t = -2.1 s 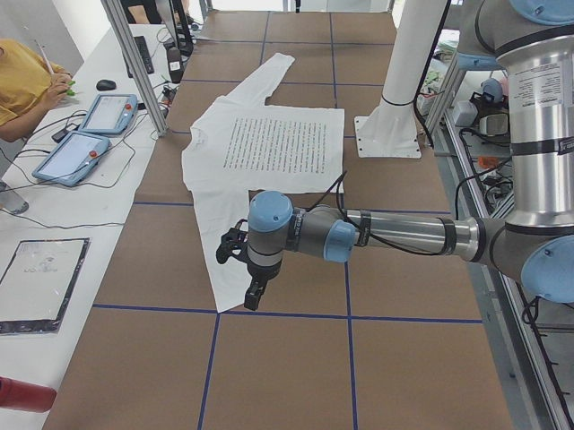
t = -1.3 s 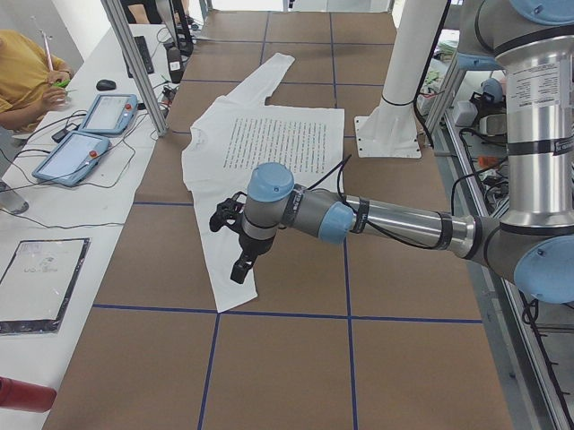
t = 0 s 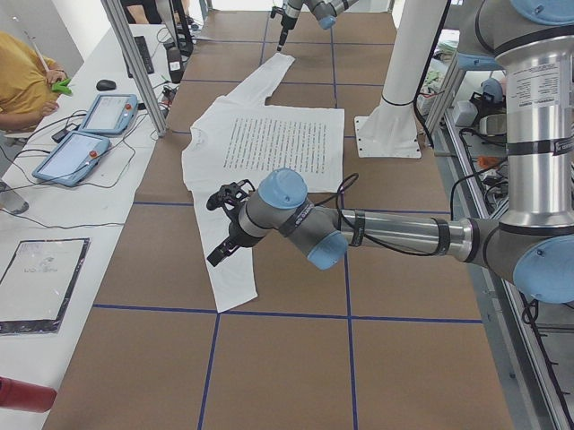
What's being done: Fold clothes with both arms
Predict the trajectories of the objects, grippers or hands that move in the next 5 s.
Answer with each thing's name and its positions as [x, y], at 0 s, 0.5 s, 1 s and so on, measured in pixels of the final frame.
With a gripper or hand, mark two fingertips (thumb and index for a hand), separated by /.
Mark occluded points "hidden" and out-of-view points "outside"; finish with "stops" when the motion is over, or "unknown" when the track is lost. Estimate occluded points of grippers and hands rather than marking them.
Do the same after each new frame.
green-handled reacher tool: [47, 67] [43, 75] [40, 83] [39, 88] [43, 88] [46, 89] [50, 84] [53, 79] [55, 75] [53, 70] [51, 65]
hand on the left: [55, 103]/[59, 107] [52, 101]/[57, 105] [50, 99]/[56, 103] [48, 97]/[54, 101] [48, 94]/[54, 98] [48, 91]/[53, 96] [44, 103]/[49, 108] [39, 116]/[45, 120] [36, 127]/[41, 131] stops
hand on the right: [59, 73]/[63, 79] [50, 76]/[54, 81] [41, 78]/[44, 83] [37, 79]/[41, 84] [41, 79]/[45, 84] [44, 79]/[49, 83] [47, 76]/[52, 81] [50, 73]/[56, 78] [52, 70]/[58, 76] [51, 66]/[57, 71] [50, 61]/[56, 66]
robot's right gripper: [278, 50]/[279, 44] [284, 60]/[286, 53] [287, 60]/[289, 53] [288, 63]/[290, 56] [288, 61]/[289, 60] [279, 54]/[279, 54] [253, 59]/[253, 59] [248, 79]/[248, 79] [243, 104]/[243, 104] [259, 136]/[259, 136] [270, 147]/[269, 143]

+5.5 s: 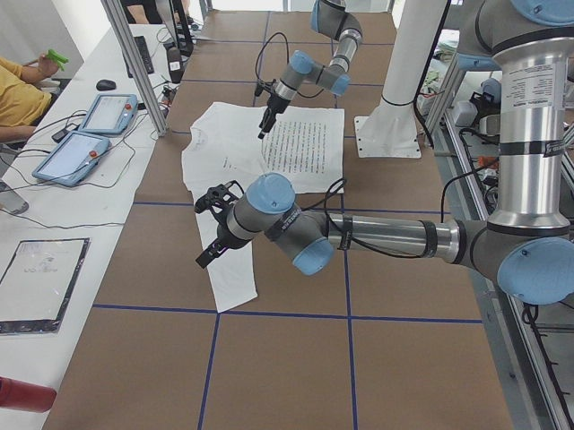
green-handled reacher tool: [49, 60] [60, 56] [68, 58] stops
hand on the right: [48, 56]/[56, 62] [61, 53]/[69, 57] [68, 55]/[76, 60] stops
robot's left gripper: [203, 263]/[227, 243] [205, 261]/[227, 240] [215, 279]/[230, 255] [233, 296]/[241, 275] [240, 300]/[247, 280] [245, 298]/[252, 278] [247, 299]/[255, 279] [249, 297]/[255, 283] [251, 284]/[251, 284] [234, 240]/[234, 239] [211, 180]/[212, 179]
robot's right gripper: [260, 140]/[261, 130] [245, 93]/[248, 82] [252, 43]/[251, 35] [263, 31]/[262, 22] stops

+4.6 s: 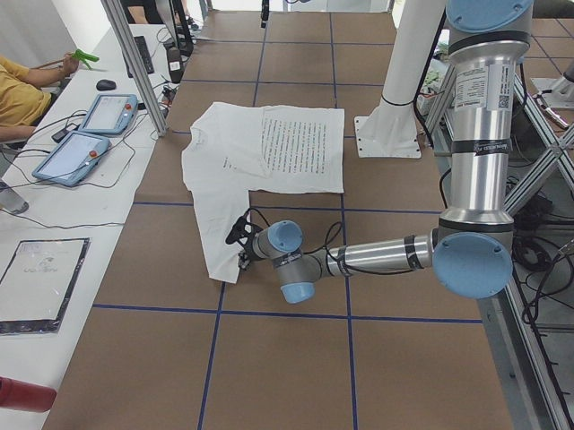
white long-sleeved printed shirt: [254, 163] [257, 157] [260, 151] stops
green-handled reacher tool: [72, 58] [68, 61] [65, 64] [64, 65] [67, 65] [67, 64] [65, 64] [62, 66] [59, 67] [56, 68] [52, 69]
hand on the right: [70, 56]/[78, 59] [66, 58]/[74, 62] [62, 60]/[70, 65] [62, 61]/[70, 66] [65, 60]/[74, 65] [66, 60]/[74, 64] [64, 59]/[72, 64] [61, 60]/[70, 66] [58, 61]/[67, 67] [54, 62]/[63, 68] [51, 63]/[59, 69]
robot's left gripper: [227, 225]/[227, 224] [208, 162]/[208, 162] [221, 108]/[222, 107] [246, 98]/[246, 98] [263, 102]/[263, 101] [267, 113]/[272, 99] [248, 121]/[259, 105] [216, 143]/[234, 130] [205, 156]/[226, 144] stops
robot's right gripper: [263, 29]/[263, 20] [263, 29]/[263, 20] [263, 29]/[263, 20] [263, 28]/[263, 20] [263, 28]/[263, 20] [261, 31]/[261, 22] [259, 56]/[259, 46] [252, 91]/[254, 79] [250, 114]/[253, 100] [252, 129]/[257, 114] [249, 133]/[255, 118]

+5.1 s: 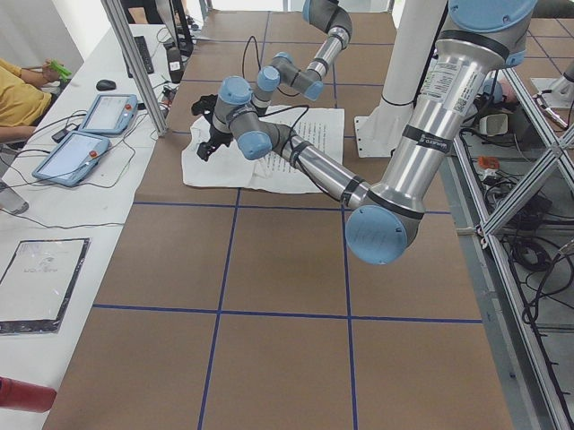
hand on the right: [50, 63]/[58, 69] [34, 51]/[38, 52] [18, 38]/[17, 35] [4, 28]/[1, 21] stops
robot's right gripper: [249, 133]/[254, 118] [251, 134]/[256, 119] [254, 134]/[259, 118] [257, 129]/[260, 113] [261, 114]/[262, 96] [255, 104]/[256, 87] [251, 121]/[255, 106] [252, 132]/[256, 118] [254, 134]/[257, 123] [255, 135]/[258, 124] [256, 131]/[256, 128]

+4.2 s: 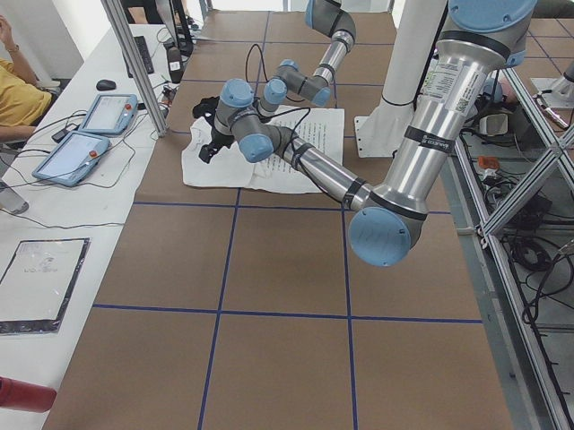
hand on the right: [4, 25]/[1, 18] [4, 25]/[1, 18] [4, 25]/[1, 18] [4, 25]/[1, 18] [4, 25]/[1, 18] [4, 26]/[1, 19] [4, 29]/[1, 22] [5, 31]/[2, 26] [7, 37]/[7, 35] [9, 44]/[13, 46] [11, 48]/[17, 53]
robot's left gripper: [207, 161]/[227, 148] [207, 161]/[227, 148] [207, 161]/[227, 148] [208, 163]/[227, 149] [208, 164]/[228, 150] [209, 163]/[228, 150] [236, 161]/[252, 145] [283, 164]/[291, 146] [314, 180]/[317, 162] [329, 190]/[330, 173] [332, 195]/[332, 183]
robot's right gripper: [255, 135]/[258, 123] [255, 134]/[258, 125] [255, 128]/[255, 128] [260, 114]/[260, 114] [260, 106]/[260, 106] [257, 105]/[259, 96] [282, 93]/[283, 80] [306, 96]/[307, 86] [318, 96]/[319, 86] stops

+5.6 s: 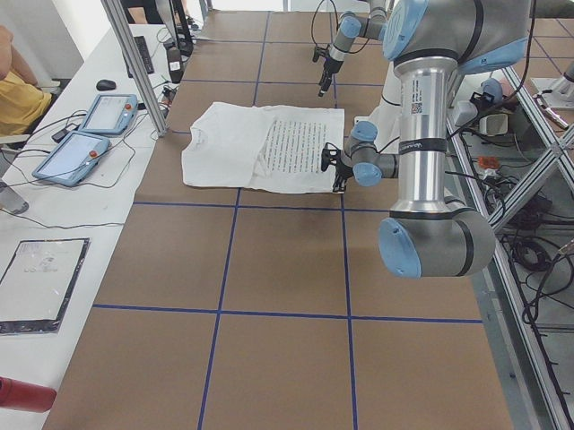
white long-sleeved printed shirt: [263, 148] [263, 148] [263, 148] [263, 148] [263, 148] [263, 148] [263, 148] [263, 148] [267, 146] [277, 141] [287, 136]
robot's left gripper: [334, 192]/[334, 188] [336, 195]/[336, 189] [337, 194]/[338, 189] [338, 191]/[338, 190] [338, 184]/[338, 184] [338, 182]/[338, 182] [338, 182]/[338, 181] [338, 180]/[338, 179] [338, 175]/[338, 175] [349, 146]/[349, 146] [363, 117]/[363, 117]
robot's right gripper: [319, 97]/[320, 87] [320, 97]/[320, 87] [320, 98]/[320, 88] [320, 98]/[321, 88] [328, 103]/[330, 93] [339, 112]/[342, 104] [340, 114]/[342, 107] [340, 113]/[342, 109] [338, 110]/[338, 109] [339, 85]/[339, 85] [348, 61]/[348, 61]

